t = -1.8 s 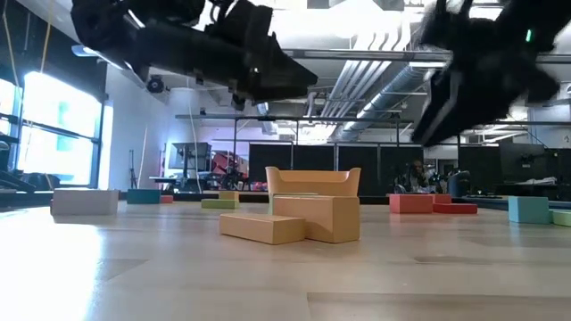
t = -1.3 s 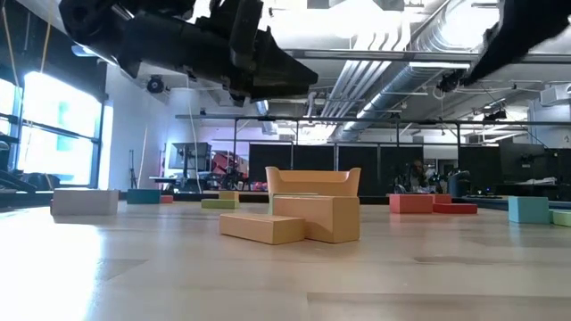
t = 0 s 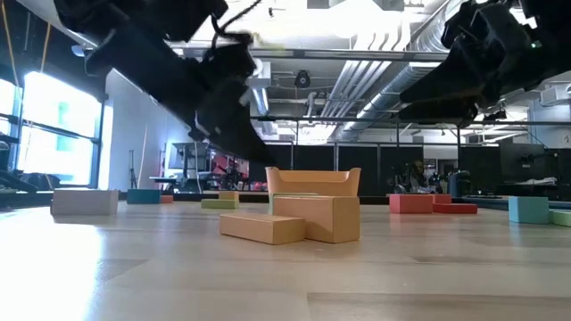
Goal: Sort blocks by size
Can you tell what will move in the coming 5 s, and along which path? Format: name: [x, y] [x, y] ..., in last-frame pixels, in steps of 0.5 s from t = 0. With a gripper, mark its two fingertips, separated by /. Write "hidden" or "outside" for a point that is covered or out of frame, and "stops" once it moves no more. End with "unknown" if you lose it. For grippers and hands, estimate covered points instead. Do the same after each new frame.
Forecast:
flat green block: [294, 204] [295, 204] [296, 204] [300, 204] [314, 204] [320, 204] [321, 204] [312, 110] [313, 148] hidden hidden
robot's left gripper: [266, 162]/[274, 163] [264, 218]/[275, 222] [280, 217]/[292, 224] [289, 215]/[295, 217] [291, 211]/[304, 213] [311, 210]/[324, 218] [323, 215]/[330, 220] [307, 106]/[313, 107] [311, 160]/[315, 161] [311, 177]/[319, 179] [319, 149]/[329, 149]
robot's right gripper: [400, 98]/[398, 114] [407, 95]/[403, 113] [406, 95]/[403, 113] [414, 90]/[409, 110] [395, 131]/[392, 145] [363, 188]/[371, 197] [391, 200]/[393, 210] [422, 140]/[421, 154] [410, 138]/[412, 151] [406, 132]/[408, 146] [401, 130]/[404, 142]

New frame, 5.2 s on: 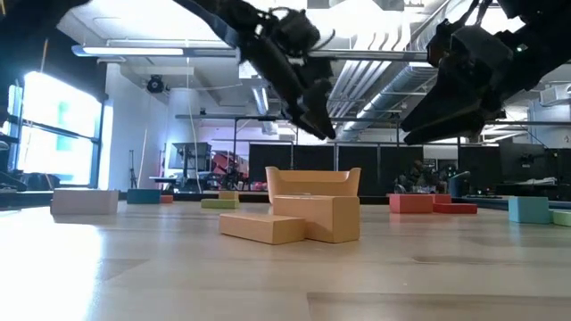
robot's left gripper: [324, 139]/[332, 138] [327, 94]/[334, 84] [326, 53]/[332, 36] [277, 116]/[288, 110] [106, 149]/[120, 153] [80, 180]/[93, 188] [90, 185]/[100, 190] [85, 196]/[89, 201] [186, 195]/[188, 195] [213, 166]/[214, 165] [189, 186]/[194, 186]
robot's right gripper: [401, 128]/[405, 141] [401, 117]/[405, 130] [398, 112]/[401, 125] [389, 108]/[391, 118] [383, 112]/[387, 120] stops

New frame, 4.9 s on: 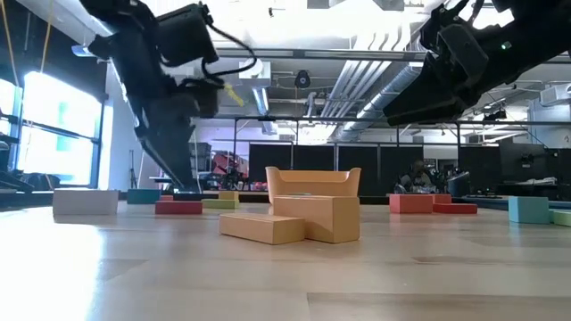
flat red block: [178, 208] [184, 206] [189, 204] [198, 198] [197, 191] [172, 203] [172, 203] [177, 204] [197, 158] hidden hidden
robot's left gripper: [187, 188]/[190, 186] [190, 198]/[195, 201] [183, 210]/[186, 213] [208, 192]/[209, 192] [235, 65]/[235, 65] [207, 136]/[210, 136] [173, 186]/[183, 192] [169, 212]/[177, 215] [205, 180]/[203, 179] outside outside
robot's right gripper: [384, 113]/[388, 121] [384, 113]/[388, 121] [383, 112]/[388, 121] [384, 112]/[388, 121] [384, 112]/[388, 121] [383, 111]/[388, 120] [383, 111]/[388, 120] [383, 111]/[388, 121] [384, 111]/[388, 121] [379, 111]/[384, 120] [369, 99]/[375, 109]

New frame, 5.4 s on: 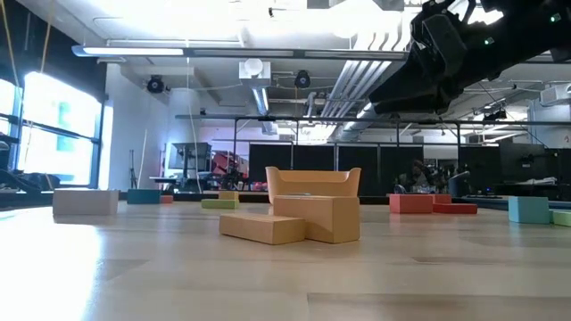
blue block: [144, 196] [144, 196] [144, 196] [144, 196] [144, 196] [144, 196] [145, 196] [146, 196] [150, 197] [153, 197] [158, 169]
robot's left gripper: outside outside [175, 44]/[193, 35] [286, 53]/[299, 41] [185, 113]/[197, 115] [159, 157]/[168, 160] [147, 178]/[145, 181] [147, 187]/[145, 191] [160, 193]/[158, 194] [163, 198]/[152, 200] [154, 187]/[148, 187]
robot's right gripper: [369, 99]/[374, 109] [369, 99]/[374, 109] [372, 98]/[374, 110] [373, 98]/[375, 110] [373, 96]/[375, 109] [375, 97]/[376, 110] [377, 103]/[378, 115] [378, 103]/[379, 117] [381, 102]/[381, 115] stops

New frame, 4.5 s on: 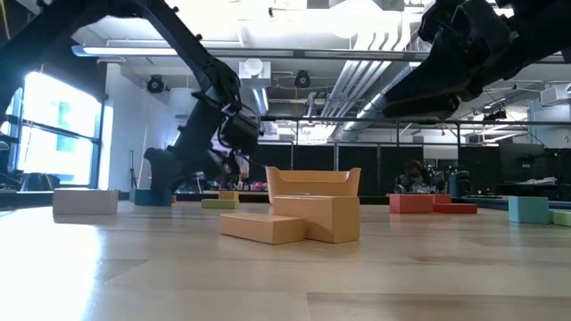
blue block: [153, 197] [158, 169] [248, 138] [292, 163] [299, 174] [301, 177] stops
robot's left gripper: [163, 198]/[152, 200] [154, 187]/[148, 187] [254, 125]/[254, 126] [300, 171]/[302, 174] [299, 142]/[306, 144] [360, 35]/[362, 25] [386, 27]/[389, 17] [389, 29]/[398, 23] [311, 49]/[321, 44] [281, 54]/[290, 48] [283, 48]/[291, 40]
robot's right gripper: [385, 99]/[383, 113] [385, 99]/[384, 112] [394, 62]/[389, 79] outside/[406, 25] [409, 16]/[403, 38] [394, 79]/[398, 86] [412, 142]/[419, 146] [475, 163]/[468, 168] [520, 206]/[508, 204] [527, 191]/[531, 190] [511, 212]/[518, 214]

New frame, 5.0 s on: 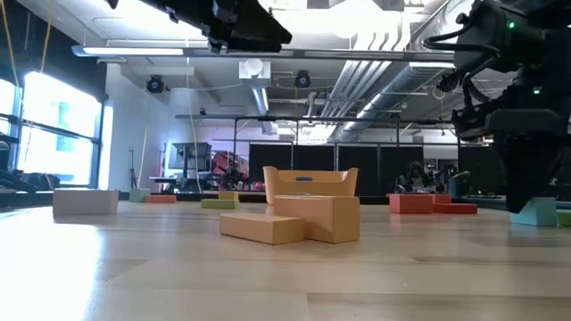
large teal block: [533, 211] [527, 143] hidden hidden hidden hidden hidden hidden hidden hidden hidden
robot's left gripper: [283, 48]/[291, 40] [283, 42]/[291, 32] [283, 32]/[289, 20] [285, 37]/[294, 27] [246, 93]/[250, 84] outside outside outside [105, 92]/[108, 92] [162, 140]/[172, 142] [162, 181]/[167, 188]
robot's right gripper: [511, 212]/[518, 214] [503, 142]/[505, 145] outside outside [456, 26]/[462, 43] [394, 48]/[402, 53] [396, 50]/[402, 55] [396, 50]/[402, 55] [396, 51]/[402, 55] [397, 52]/[402, 55] [391, 60]/[397, 62]

